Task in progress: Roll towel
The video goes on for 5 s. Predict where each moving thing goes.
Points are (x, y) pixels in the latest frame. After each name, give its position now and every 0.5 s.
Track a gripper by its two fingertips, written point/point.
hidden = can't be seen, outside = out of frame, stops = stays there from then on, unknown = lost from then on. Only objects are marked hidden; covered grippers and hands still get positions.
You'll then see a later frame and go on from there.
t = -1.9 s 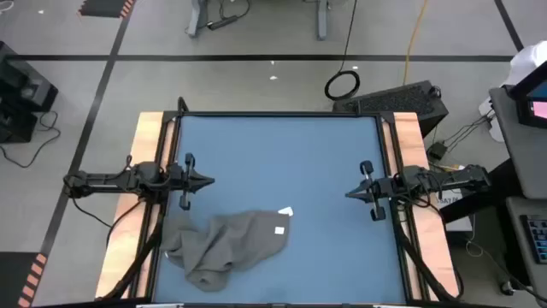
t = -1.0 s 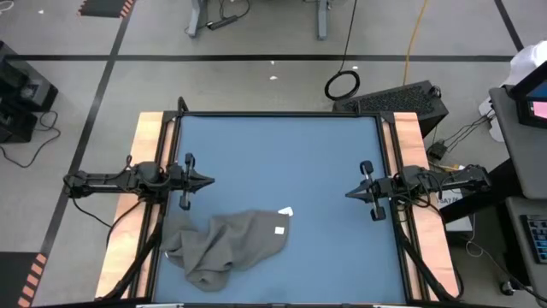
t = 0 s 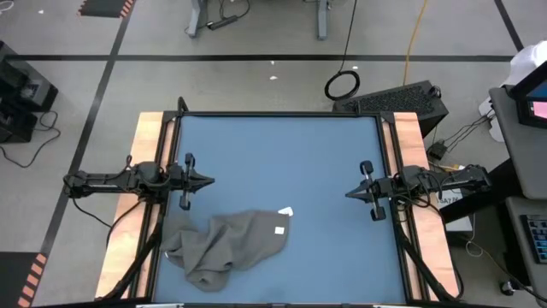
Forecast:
robot's left gripper: (214, 181)/(214, 182) (214, 181)/(214, 182) (214, 181)/(214, 182) (214, 181)/(214, 182) (214, 180)/(214, 181) (204, 170)/(204, 170) (217, 173)/(217, 173) (241, 201)/(241, 201) (256, 207)/(256, 215) (255, 214)/(255, 223) (253, 216)/(253, 225)
robot's right gripper: (345, 196)/(345, 196) (345, 196)/(345, 196) (345, 196)/(345, 196) (345, 196)/(345, 196) (346, 196)/(346, 196) (345, 195)/(345, 195) (344, 196)/(344, 196) (342, 195)/(342, 195) (346, 188)/(346, 188) (336, 185)/(336, 185) (330, 190)/(330, 190)

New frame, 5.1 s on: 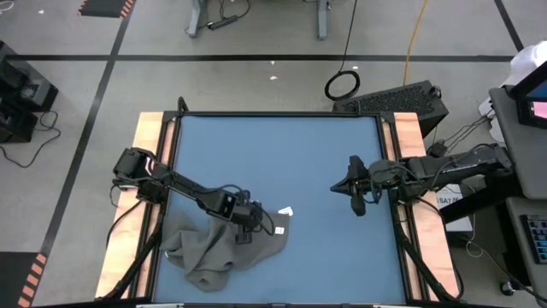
gray towel: (223, 246) (223, 246) (226, 240) (227, 233) (228, 229) (228, 222) (236, 208) (237, 202) (241, 207) (243, 206) (243, 200)
robot's left gripper: (253, 217)/(253, 225) (253, 220)/(253, 220) (264, 204)/(264, 205) (269, 192)/(269, 192) (274, 188)/(274, 188) (271, 178)/(271, 179) (273, 158)/(273, 159) (270, 154)/(270, 155) (274, 181)/(274, 181) (272, 162)/(272, 163) (269, 144)/(269, 144)
robot's right gripper: (330, 190)/(330, 190) (330, 189)/(330, 189) (315, 195)/(315, 195) (302, 205)/(302, 202) (296, 202)/(297, 196) (287, 201)/(288, 195) (267, 214)/(267, 208) (281, 209)/(282, 202) (280, 171)/(284, 166) (266, 218)/(265, 211) (277, 232)/(276, 225)

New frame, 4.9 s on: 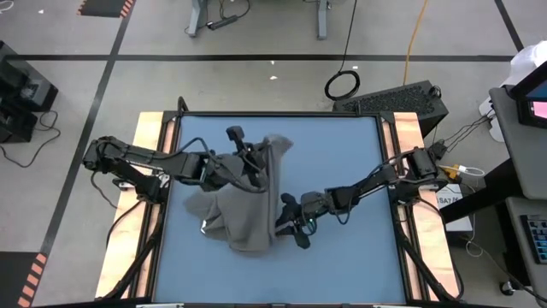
gray towel: (243, 198) (244, 205) (243, 211) (243, 215) (242, 217) (242, 219) (243, 218) (247, 213) stops
robot's left gripper: (268, 141)/(269, 142) (272, 159)/(272, 159) (273, 175)/(273, 175) (275, 190)/(275, 190) (277, 202)/(277, 202) (277, 204)/(277, 204) (274, 199)/(274, 201) (268, 194)/(270, 205) (248, 190)/(251, 199) (251, 189)/(251, 189) (253, 185)/(253, 185)
robot's right gripper: (274, 235)/(272, 228) (288, 218)/(288, 211) (299, 203)/(300, 197) (301, 186)/(304, 179) (292, 186)/(295, 172) (282, 194)/(282, 183) (292, 196)/(292, 196) (302, 200)/(302, 200) (304, 200)/(304, 200) (299, 202)/(299, 202) (297, 202)/(297, 202)

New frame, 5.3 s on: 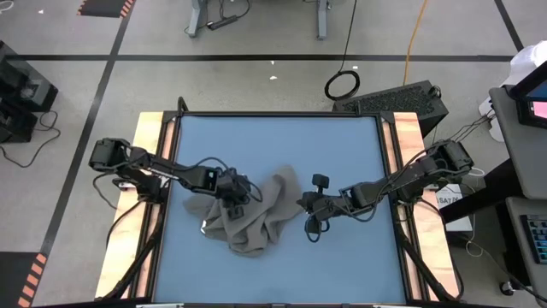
gray towel: (247, 213) (247, 215) (247, 213) (247, 213) (247, 213) (247, 213) (247, 212) (250, 211) (256, 209) stops
robot's left gripper: (246, 196)/(246, 199) (247, 200)/(248, 206) (249, 190)/(249, 190) (244, 181)/(244, 181) (225, 197)/(226, 200) (222, 198)/(224, 205) (223, 189)/(223, 189) (220, 193)/(220, 193) (217, 201)/(218, 203) (216, 204)/(217, 207) (229, 197)/(230, 200)
robot's right gripper: (297, 202)/(297, 202) (297, 201)/(297, 201) (296, 199)/(296, 199) (287, 204)/(287, 204) (283, 200)/(283, 200) (282, 203)/(282, 203) (283, 213)/(283, 213) (298, 209)/(299, 202) (321, 193)/(324, 185) (317, 201)/(320, 192) (294, 235)/(296, 226)

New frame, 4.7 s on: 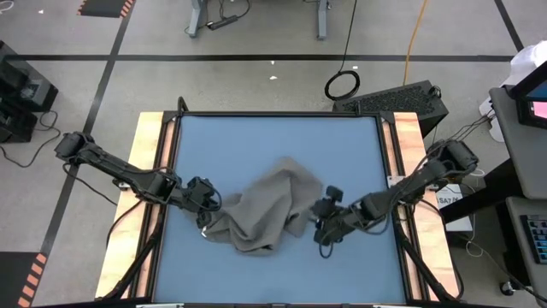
gray towel: (260, 208) (260, 208) (264, 208) (273, 207) (273, 207) (270, 205) (267, 203) (263, 202) (260, 200) stops
robot's left gripper: (218, 204)/(219, 207) (234, 196)/(235, 199) (239, 216)/(239, 219) (232, 191)/(233, 193) (248, 202)/(249, 205) (257, 218)/(257, 222) (273, 227)/(273, 231) (277, 229)/(277, 233) (279, 218)/(280, 221) (284, 207)/(286, 218) (290, 218)/(290, 219)
robot's right gripper: (307, 219)/(310, 210) (297, 234)/(300, 225) (324, 239)/(326, 230) (339, 260)/(341, 251) (344, 262)/(346, 254) (340, 260)/(343, 252) (324, 244)/(324, 243) (316, 238)/(316, 238) (298, 205)/(298, 205) (288, 208)/(288, 208) (291, 219)/(291, 219)

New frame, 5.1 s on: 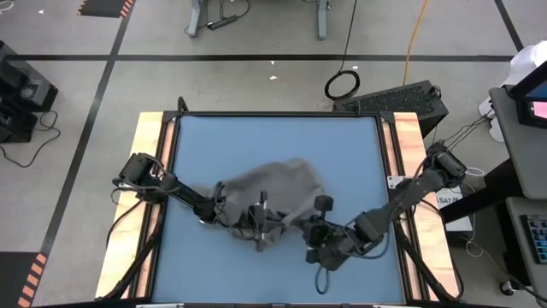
robot's left gripper: (290, 223)/(289, 224) (284, 233)/(284, 234) (283, 234)/(283, 234) (283, 231)/(283, 232) (282, 233)/(282, 233) (282, 233)/(282, 233) (283, 226)/(282, 233) (266, 215)/(266, 229) (273, 225)/(275, 240) (280, 221)/(283, 233) (277, 236)/(277, 237)
robot's right gripper: (297, 223)/(297, 222) (318, 236)/(321, 225) (301, 253)/(302, 239) (303, 253)/(300, 244) (300, 245)/(295, 241) (295, 239)/(293, 237) (291, 246)/(291, 245) (287, 242)/(287, 242) (279, 230)/(279, 230) (278, 230)/(278, 230) (289, 250)/(289, 247)

